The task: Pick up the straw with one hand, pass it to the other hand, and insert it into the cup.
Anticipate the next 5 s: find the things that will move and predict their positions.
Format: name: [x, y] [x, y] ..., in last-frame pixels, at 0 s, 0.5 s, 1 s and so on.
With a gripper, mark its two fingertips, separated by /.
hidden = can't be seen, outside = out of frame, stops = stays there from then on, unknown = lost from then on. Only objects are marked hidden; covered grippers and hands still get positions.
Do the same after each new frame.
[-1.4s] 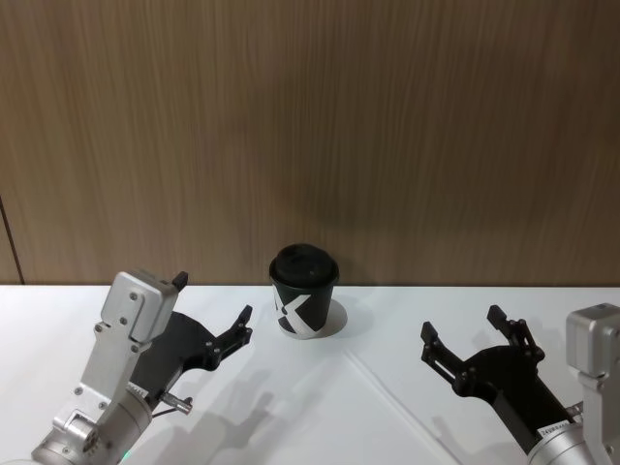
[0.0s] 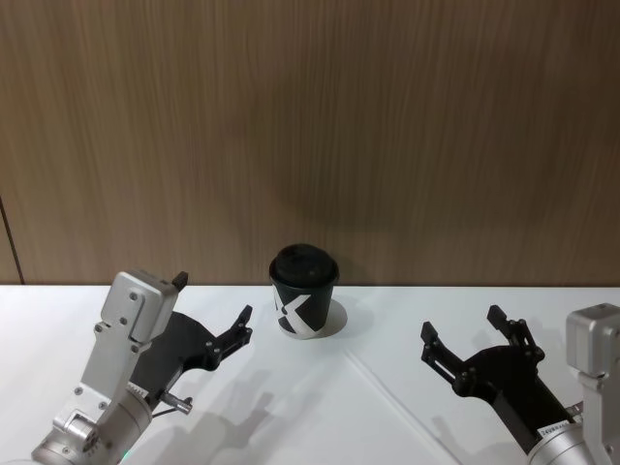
robot's right gripper: [429, 326]/[494, 309] [429, 326]/[494, 309] [431, 338]/[492, 313] [433, 367]/[485, 329] [435, 398]/[481, 359] [427, 423]/[474, 386] [417, 449]/[462, 406] [407, 458]/[453, 417] [405, 455]/[451, 418] [404, 463]/[449, 427] outside/[445, 433]

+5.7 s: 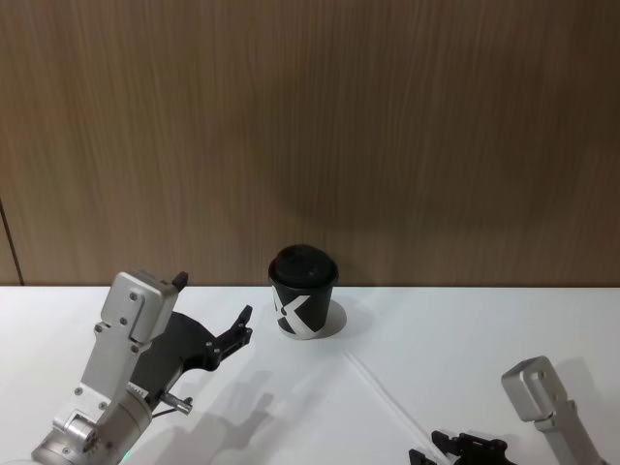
white plastic straw: [396, 410] [395, 410] [392, 411] [387, 413] [386, 408] [392, 390] [394, 351] [382, 306] [358, 276] [338, 263] [331, 258]
robot's left gripper: [185, 274]/[247, 308] [185, 274]/[247, 308] [185, 274]/[247, 308] [185, 274]/[247, 308] [185, 274]/[247, 308] [185, 274]/[247, 308] [185, 274]/[247, 308] [185, 274]/[247, 308] [185, 274]/[247, 308] [185, 274]/[247, 307] [188, 259]/[249, 296]
robot's right gripper: [415, 459]/[434, 443] [417, 458]/[432, 446] [420, 457]/[431, 448] [423, 456]/[430, 450] [427, 455]/[431, 452] [441, 436]/[443, 434] [451, 396]/[453, 395] [450, 356]/[451, 354] [429, 330]/[430, 328] [412, 318]/[413, 315] [407, 314]/[409, 312]

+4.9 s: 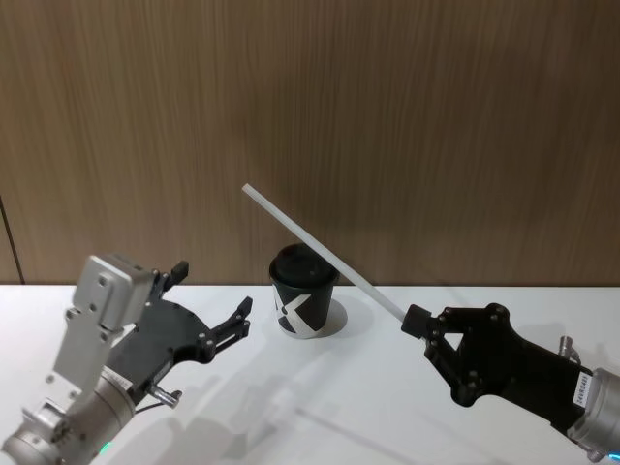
robot's left gripper: [186, 263]/[248, 299] [192, 241]/[251, 279] [202, 217]/[252, 252] [213, 203]/[252, 224] [227, 204]/[262, 214] [249, 201]/[284, 205] [258, 197]/[293, 200] [265, 196]/[293, 197] [272, 197]/[283, 198] [273, 199]/[278, 199] [273, 200]/[275, 200]

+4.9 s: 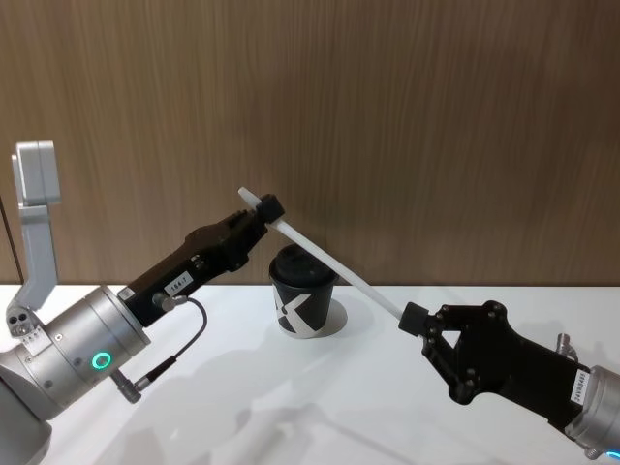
white plastic straw: [328, 260] [327, 262] [325, 264] [319, 262] [296, 237] [274, 212] [279, 205] [286, 204] [291, 201] [296, 202] [300, 206]
robot's left gripper: [273, 200]/[275, 200] [272, 200]/[274, 200] [273, 200]/[275, 200] [279, 195]/[281, 195] [276, 177]/[278, 178] [261, 155]/[264, 156] [271, 151]/[274, 152] [281, 152]/[283, 153] [287, 149]/[289, 150] [292, 150]/[295, 151] [298, 153]/[300, 154]
robot's right gripper: [405, 312]/[407, 310] [396, 319]/[407, 299] [386, 333]/[412, 285] [384, 343]/[418, 279] stops

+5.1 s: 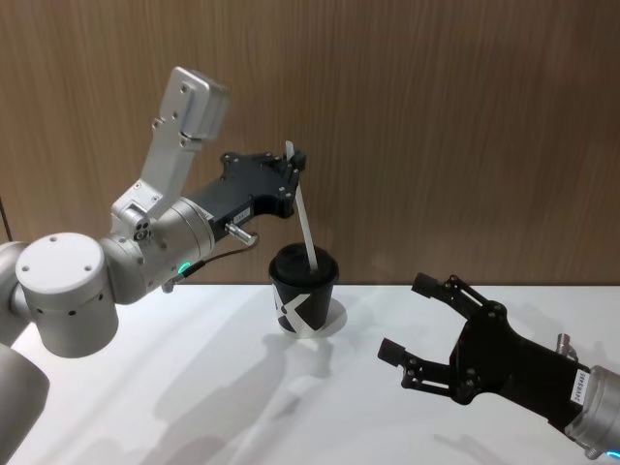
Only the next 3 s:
white plastic straw: [301, 206] [305, 212] [319, 269] stops
robot's left gripper: [299, 154]/[301, 155] [303, 157]/[309, 160] [296, 150]/[325, 168] [285, 145]/[336, 177] [269, 157]/[323, 191] [258, 167]/[315, 203] [261, 184]/[321, 219]
robot's right gripper: [384, 343]/[418, 279] [384, 342]/[418, 279] [384, 343]/[418, 279] [384, 342]/[418, 278] [380, 313]/[419, 253] [372, 271]/[417, 217] [367, 253]/[415, 203]

